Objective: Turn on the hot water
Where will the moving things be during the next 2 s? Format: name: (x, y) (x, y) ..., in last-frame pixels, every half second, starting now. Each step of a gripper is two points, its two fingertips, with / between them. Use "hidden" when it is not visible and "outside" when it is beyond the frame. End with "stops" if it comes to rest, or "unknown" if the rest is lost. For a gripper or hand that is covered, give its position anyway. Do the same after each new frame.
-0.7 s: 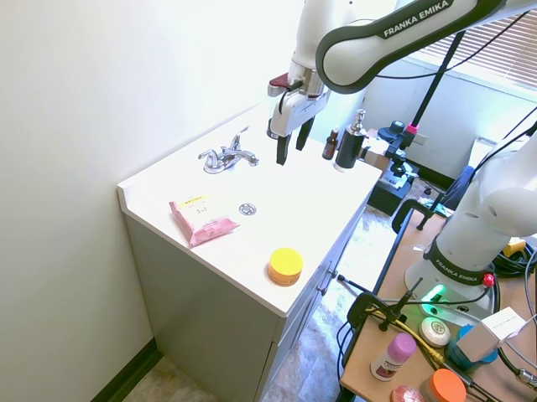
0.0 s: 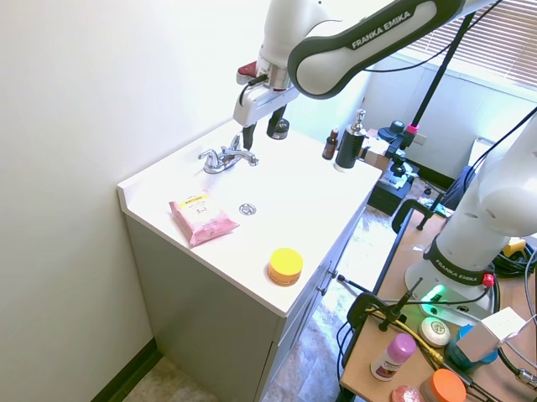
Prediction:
black two-finger robot gripper: (247, 149)/(269, 136) (211, 144)/(236, 129) (213, 150)/(237, 135) (217, 157)/(240, 142) (221, 162)/(243, 147)

